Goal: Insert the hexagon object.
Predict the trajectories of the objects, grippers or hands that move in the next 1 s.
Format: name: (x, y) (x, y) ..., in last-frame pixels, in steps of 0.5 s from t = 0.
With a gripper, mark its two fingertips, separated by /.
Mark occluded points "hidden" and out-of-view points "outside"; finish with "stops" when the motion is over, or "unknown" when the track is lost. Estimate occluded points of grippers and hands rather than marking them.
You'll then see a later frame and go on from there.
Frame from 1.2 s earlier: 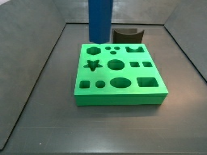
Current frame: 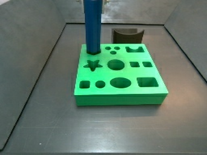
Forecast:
blue hexagonal peg: (93, 25) (98, 27) (89, 28)
robot gripper: (83, 13)/(103, 14) (89, 16)/(108, 17) (78, 19)/(98, 18)

